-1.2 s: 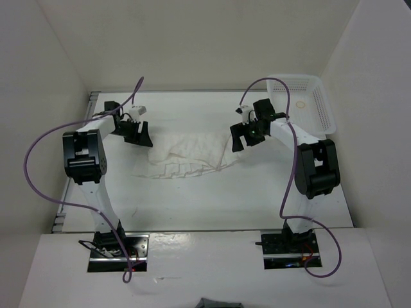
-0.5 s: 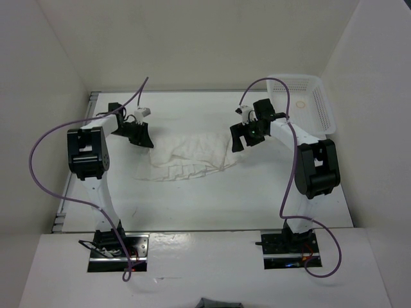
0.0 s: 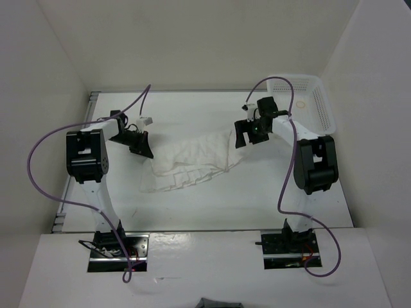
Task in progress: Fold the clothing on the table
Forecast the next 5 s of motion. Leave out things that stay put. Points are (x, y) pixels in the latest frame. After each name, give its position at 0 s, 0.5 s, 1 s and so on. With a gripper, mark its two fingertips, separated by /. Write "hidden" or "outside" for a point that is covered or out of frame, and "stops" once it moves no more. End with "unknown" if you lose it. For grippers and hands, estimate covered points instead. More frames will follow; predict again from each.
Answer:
white pleated skirt: (189, 161) (190, 164) (190, 165) (190, 166) (189, 168) (188, 169) (188, 169) (188, 170) (191, 172) stops
robot's left gripper: (153, 157)/(153, 157) (152, 160)/(152, 160) (152, 161)/(152, 161) (152, 161)/(152, 161) (152, 164)/(152, 164) (151, 164)/(151, 164) (152, 164)/(152, 164) (152, 165)/(152, 165) stops
robot's right gripper: (237, 147)/(252, 143) (236, 140)/(252, 138) (231, 140)/(245, 138) (229, 141)/(243, 139) (221, 145)/(235, 141) (226, 145)/(231, 144) (223, 146)/(232, 144) (222, 146)/(232, 144) (228, 146)/(237, 145) (227, 148)/(235, 147) (225, 149)/(233, 148)

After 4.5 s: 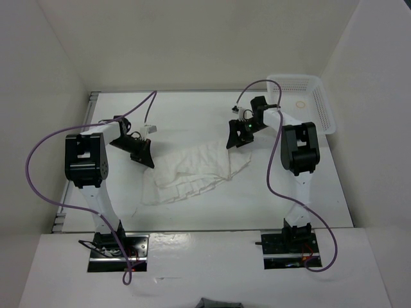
white pleated skirt: (191, 173) (191, 173) (191, 173) (184, 175) (178, 178) (174, 182) (171, 183) (168, 182) stops
robot's left gripper: (154, 167)/(154, 167) (154, 167)/(154, 167) (155, 167)/(155, 167) (155, 167)/(155, 167) (155, 167)/(155, 167) (155, 167)/(155, 167) (155, 167)/(155, 167) (156, 167)/(156, 167) (113, 138)/(127, 142) (80, 138)/(107, 140) (87, 156)/(112, 154)
robot's right gripper: (227, 148)/(235, 147) (225, 149)/(233, 148) (227, 151)/(227, 151) (202, 147)/(202, 147) (183, 152)/(183, 152) (161, 167)/(161, 167) (151, 168)/(152, 168) (132, 172)/(141, 160) (222, 101)/(241, 91) (287, 129)/(313, 129) (302, 144)/(328, 147)

